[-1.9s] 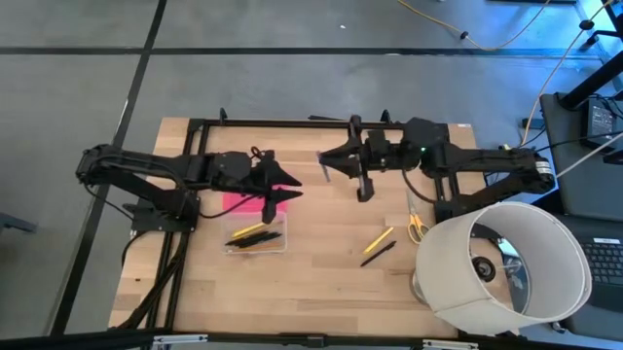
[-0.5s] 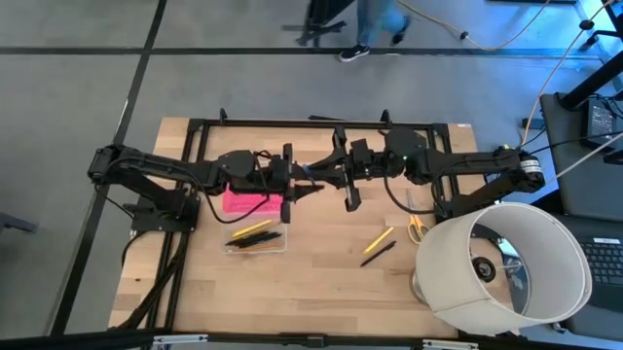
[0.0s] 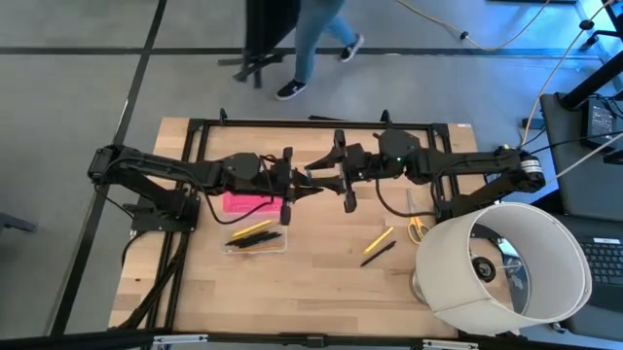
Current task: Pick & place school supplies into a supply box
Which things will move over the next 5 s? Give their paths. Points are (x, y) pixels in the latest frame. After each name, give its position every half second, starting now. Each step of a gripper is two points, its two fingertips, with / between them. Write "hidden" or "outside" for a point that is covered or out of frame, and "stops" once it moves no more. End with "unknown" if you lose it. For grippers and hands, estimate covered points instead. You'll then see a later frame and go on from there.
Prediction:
blue pen: (309, 175) (284, 190) hidden hidden hidden hidden (253, 233) stops
yellow pen: (378, 240) (378, 240) (378, 240) (378, 240) hidden hidden hidden hidden hidden hidden (315, 189)
robot's left gripper: (323, 186)/(323, 187) (282, 198)/(282, 199) (251, 230)/(251, 231) (246, 235)/(246, 236) (246, 233)/(247, 237) (257, 233)/(258, 238) (263, 232)/(264, 237) (267, 231)/(268, 235) (286, 206)/(288, 210) (307, 189)/(308, 197) (313, 183)/(313, 198)
robot's right gripper: (306, 180)/(305, 168) (329, 191)/(330, 176) (345, 194)/(348, 181) (357, 209)/(359, 196) (376, 235)/(371, 221) (378, 244)/(372, 232) (378, 248)/(373, 241) (374, 245)/(373, 243) (348, 225)/(347, 222) (320, 197)/(320, 194) (317, 193)/(317, 189)

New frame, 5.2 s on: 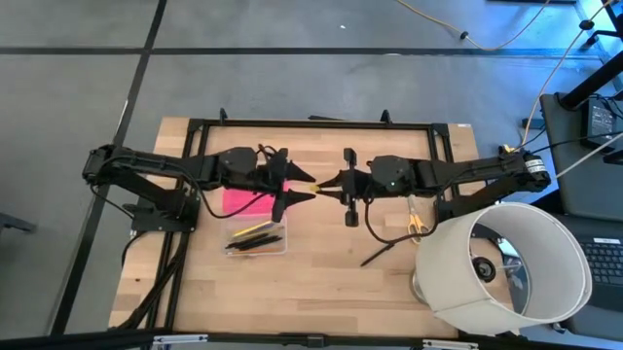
yellow pen: (315, 189) (313, 186) (310, 185) (291, 197) (270, 217) (251, 237) stops
black pen: (379, 254) (379, 254) (379, 254) (379, 254) (379, 254) (379, 254) (379, 254) (379, 254) (372, 248) (351, 238) (326, 206)
robot's left gripper: (315, 181)/(315, 196) (319, 179)/(318, 192) (319, 184)/(319, 189) (313, 194)/(312, 197) (277, 221)/(278, 224) (265, 231)/(266, 234) (264, 232)/(264, 235) (263, 229)/(265, 235) (265, 227)/(267, 233) (282, 222)/(283, 228) (284, 195)/(285, 201)
robot's right gripper: (317, 192)/(317, 188) (314, 190)/(314, 186) (312, 191)/(312, 188) (336, 209)/(335, 195) (364, 231)/(360, 216) (387, 242)/(383, 230) (392, 251)/(387, 240) (394, 249)/(389, 239) (391, 246)/(389, 243) (374, 245)/(373, 242) (338, 208)/(338, 205)

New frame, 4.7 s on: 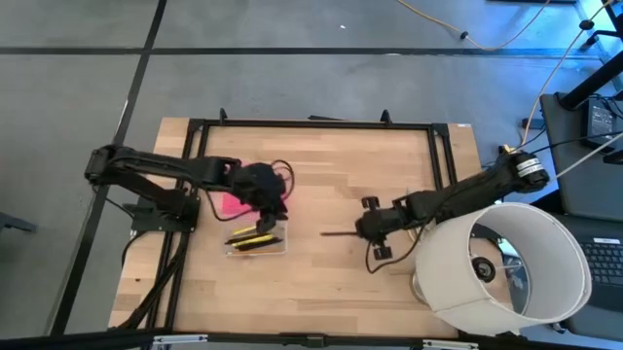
black pen: (342, 233) (316, 187) (311, 180) (311, 182) (308, 187) (288, 206) (244, 235) (248, 237) stops
robot's left gripper: (287, 214)/(287, 220) (295, 186)/(295, 193) (312, 184)/(311, 192) (315, 177)/(314, 186) (314, 180)/(314, 182) (295, 201)/(295, 202) (257, 226)/(258, 228) (253, 234)/(253, 235) stops
robot's right gripper: (360, 236)/(359, 233) (324, 193)/(324, 189) (318, 195)/(318, 191) (319, 196)/(319, 192) (320, 200)/(320, 192) (350, 211)/(354, 199) (363, 213)/(370, 204) (381, 214)/(390, 205) (406, 227)/(417, 219) (416, 236)/(427, 229) (417, 238)/(421, 234)

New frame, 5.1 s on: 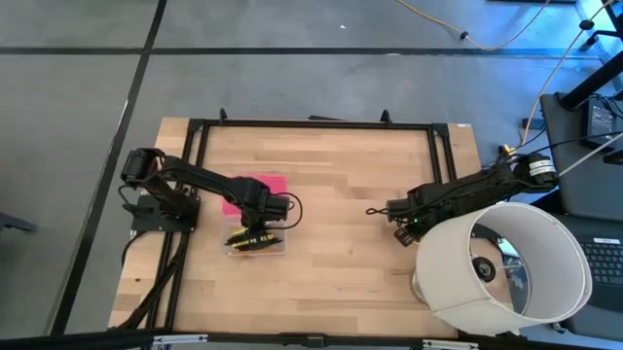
yellow-handled scissors: hidden hidden hidden (331, 163) (331, 162) (330, 161) (330, 162) (329, 162) (329, 162) (328, 162) (298, 171)
robot's left gripper: (254, 230)/(255, 235) (268, 224)/(270, 229) (293, 190)/(295, 194) (311, 170)/(313, 177) (311, 153)/(316, 162) (321, 156)/(326, 164) (328, 151)/(335, 158) (331, 148)/(333, 150) (332, 149)/(333, 150) (332, 149)/(333, 150) (309, 155)/(310, 156)
robot's right gripper: (417, 237)/(421, 234) (392, 227)/(395, 225) (347, 202)/(349, 198) (330, 182)/(332, 178) (329, 176)/(331, 172) (329, 178)/(331, 174) (328, 180)/(331, 175) (329, 181)/(331, 176) (328, 183)/(331, 176) (326, 187)/(332, 173) (334, 191)/(339, 177)

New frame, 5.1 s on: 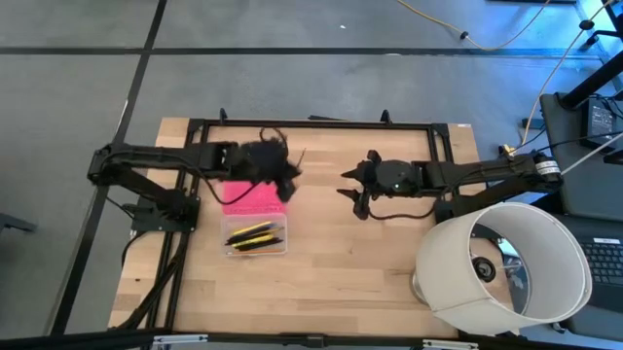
yellow-handled scissors: (291, 173) (276, 192) (261, 211) (245, 229) (248, 232) stops
robot's left gripper: (301, 168)/(301, 169) (261, 211)/(262, 213) (254, 223)/(254, 225) (256, 224)/(257, 226) (255, 228)/(255, 231) (253, 222)/(253, 230) (247, 199)/(249, 208) (255, 164)/(258, 171) (239, 138)/(243, 145) (248, 148)/(248, 149) (245, 143)/(245, 143)
robot's right gripper: (337, 191)/(341, 177) (342, 183)/(348, 170) (342, 181)/(348, 168) (342, 181)/(348, 168) (343, 181)/(349, 169) (343, 182)/(350, 170) (342, 191)/(347, 179) (319, 212)/(321, 199) (306, 226)/(308, 213) (294, 233)/(293, 227) (275, 252)/(274, 246)

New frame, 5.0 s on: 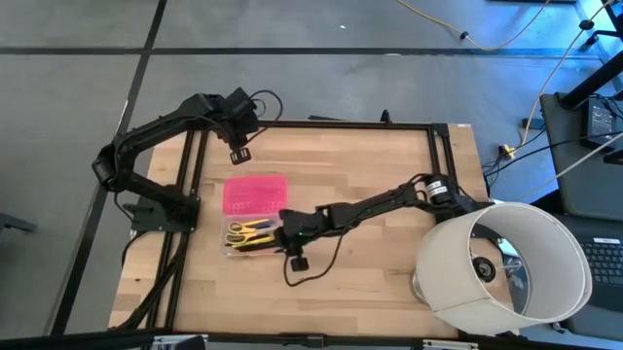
blue pen: (254, 227) (254, 227) (254, 227) (254, 227) (259, 224) (262, 234) (271, 241) stops
yellow pen: (253, 241) (253, 241) (253, 241) (253, 241) (256, 238) (265, 248) (277, 253) (280, 256) stops
black pen: (253, 237) (253, 237) (253, 237) (253, 237) (257, 234) (263, 243) (274, 249) (277, 252) stops
yellow-handled scissors: (250, 233) (250, 233) (250, 233) (250, 233) (254, 229) (260, 244) (273, 251) (275, 256) stops
clear supply box with pink lid: (255, 215) (255, 215) (255, 215) (255, 215) (261, 212) (259, 217) (268, 222) (268, 225) (270, 228) stops
robot's left gripper: (245, 143)/(245, 143) (242, 139)/(242, 139) (245, 142)/(245, 143) (245, 142)/(245, 143) (245, 142)/(245, 143) (249, 148)/(249, 148) (234, 175)/(234, 175) (246, 194)/(246, 195) (248, 202)/(248, 202) (248, 198)/(248, 198) (254, 208)/(254, 208)
robot's right gripper: (275, 252)/(274, 246) (280, 259)/(278, 251) (282, 265)/(279, 256) (280, 259)/(278, 251) (283, 253)/(283, 252) (297, 252)/(297, 252) (312, 252)/(312, 252) stops

